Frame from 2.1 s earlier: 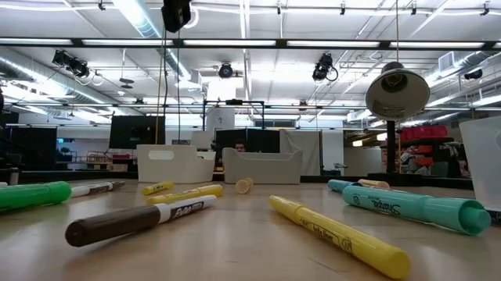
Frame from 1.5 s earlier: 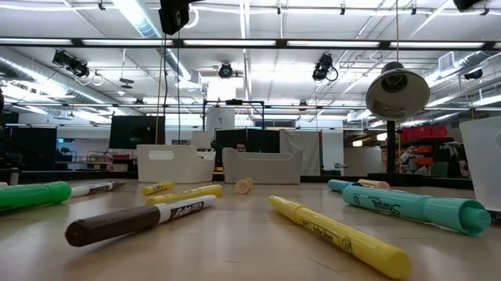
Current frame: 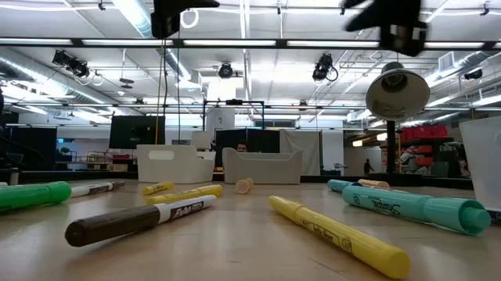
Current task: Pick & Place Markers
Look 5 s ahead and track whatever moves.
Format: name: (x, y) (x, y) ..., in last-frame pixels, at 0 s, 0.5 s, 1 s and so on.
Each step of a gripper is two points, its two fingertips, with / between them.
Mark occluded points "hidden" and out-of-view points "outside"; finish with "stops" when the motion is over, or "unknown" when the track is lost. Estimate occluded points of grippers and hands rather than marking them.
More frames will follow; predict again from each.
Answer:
blue marker: (345, 187) (345, 187) (345, 187) (335, 170) (285, 86) (235, 2) hidden hidden (190, 12) (183, 58) (170, 136)
robot's left gripper: (217, 5)/outside (130, 74)/(139, 61) (103, 83)/(112, 74) (111, 78)/(121, 67) (100, 77)/(109, 64) (159, 41)/(166, 23) outside outside outside (183, 91)/(187, 88) (172, 151)/(178, 149)
robot's right gripper: (340, 13)/(342, 33) (302, 83)/(317, 101) (326, 159)/(345, 163) (323, 184)/(337, 186) (308, 184)/(313, 186) outside outside outside outside outside outside

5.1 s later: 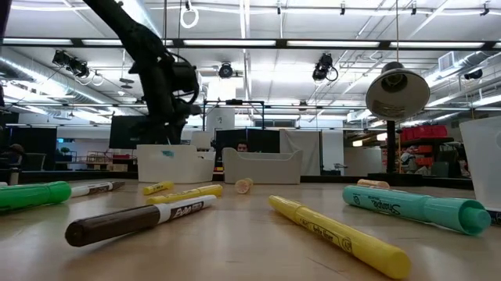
thin dark-capped marker: hidden hidden hidden hidden hidden hidden hidden (352, 172) (288, 100) (270, 100) (272, 138)
robot's left gripper: (169, 157)/(177, 155) (172, 153)/(183, 149) (174, 82)/(182, 76) (144, 68)/(151, 55) (160, 62)/(166, 46) (162, 63)/(168, 46) (163, 61)/(169, 44) (161, 59)/(167, 40) (158, 54)/(159, 34) (165, 62)/(171, 46) (166, 60)/(176, 46)
robot's right gripper: outside outside outside (280, 18)/(288, 30) (358, 103)/(382, 111) (368, 176)/(389, 181) (379, 204)/(386, 204) (360, 185)/(362, 186) (268, 90)/(270, 91) (276, 99)/(276, 99) (276, 141)/(276, 141)

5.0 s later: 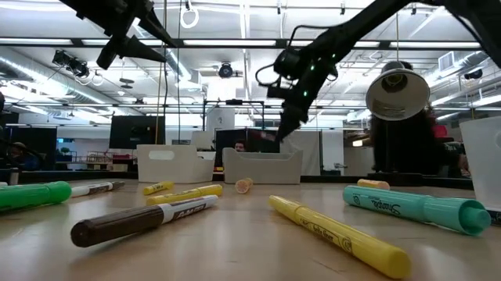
yellow Brite Liner highlighter: (340, 236) (340, 236) (340, 236) (340, 236) (340, 236) (335, 235) (373, 224) (419, 215) (419, 215) (432, 198) (454, 171)
teal Sharpie highlighter: (416, 208) (416, 208) (416, 208) (416, 208) (416, 208) (416, 208) (424, 207) (439, 206) (449, 205) (455, 203) (461, 201)
robot's left gripper: (166, 60)/(176, 46) (165, 61)/(175, 47) (165, 62)/(174, 49) (162, 65)/(167, 50) (149, 71)/(149, 54) (130, 75)/(129, 56) (124, 78)/(123, 60) (123, 79)/(122, 61) (124, 79)/(122, 60) (126, 79)/(124, 61) (131, 79)/(129, 61)
robot's right gripper: (276, 141)/(276, 141) (278, 157)/(278, 155) (262, 114)/(269, 114) (244, 59)/(254, 69) (277, 6)/(297, 40) (298, 94)/(321, 147) (256, 219)/(287, 224) (282, 179)/(302, 186) (352, 206)/(377, 205) (371, 237)/(374, 237) (382, 46)/(383, 47)

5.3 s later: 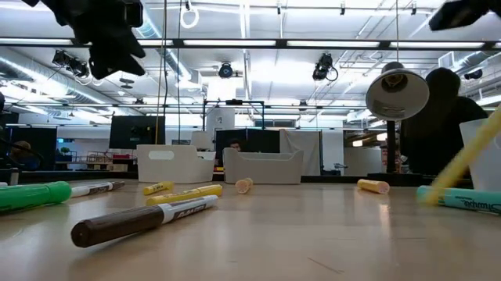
yellow Brite Liner highlighter: (467, 155) (407, 226) (399, 238) (399, 238) (456, 249) (472, 255) (459, 254) (442, 245) hidden hidden hidden
robot's left gripper: (143, 73)/(143, 56) (157, 67)/(160, 50) (135, 64)/(133, 43) (120, 76)/(117, 56) (118, 77)/(115, 57) (120, 78)/(118, 58) (121, 78)/(120, 58) (131, 81)/(135, 64) (156, 67)/(161, 49) (166, 63)/(173, 48) (166, 63)/(174, 48)
robot's right gripper: outside (491, 56)/(489, 58) outside/(311, 53) (399, 128)/(372, 154) (365, 258)/(361, 253) (385, 114)/(368, 133) outside/(468, 248) outside outside outside outside

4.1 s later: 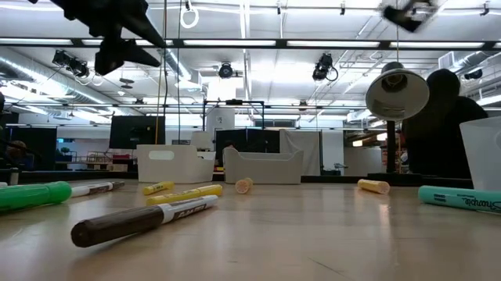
pink-capped white marker: (2, 186) (2, 186) (2, 186) (2, 186) (2, 186) (2, 186) (2, 186) hidden (53, 153) (196, 52) hidden
robot's left gripper: (160, 65)/(165, 47) (166, 63)/(173, 49) (166, 63)/(174, 47) (163, 58)/(170, 39) (112, 87)/(124, 79) outside/(17, 102) outside outside (31, 166)/(36, 165) (228, 27)/(230, 24) outside
robot's right gripper: outside outside outside outside (377, 36)/(377, 43) (359, 39)/(359, 44) (360, 38)/(360, 44) (356, 38)/(357, 43) (358, 18)/(360, 26) outside/(346, 12) outside

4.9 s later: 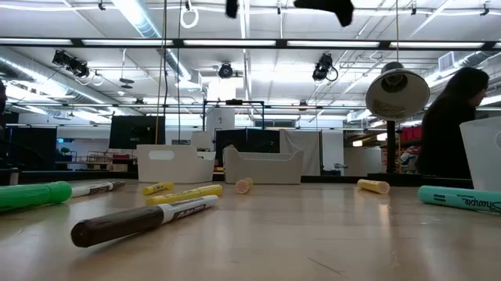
pink-capped white marker: hidden hidden (301, 14) (285, 62) (266, 121) (273, 156) hidden hidden hidden hidden hidden
robot's left gripper: outside outside (275, 10)/outside (195, 49)/(202, 41) (186, 78)/(190, 72) (200, 81)/(203, 75) (200, 81)/(203, 74) (181, 81)/(186, 75) (103, 87)/(111, 81) outside outside
robot's right gripper: outside/(294, 4) outside (298, 11)/(298, 13) (262, 59)/(262, 61) (252, 125)/(254, 126) (269, 161)/(270, 161) (262, 158)/(265, 158) (251, 100)/(254, 102) (268, 78)/(269, 79) (295, 80)/(295, 82) (294, 80)/(294, 81)

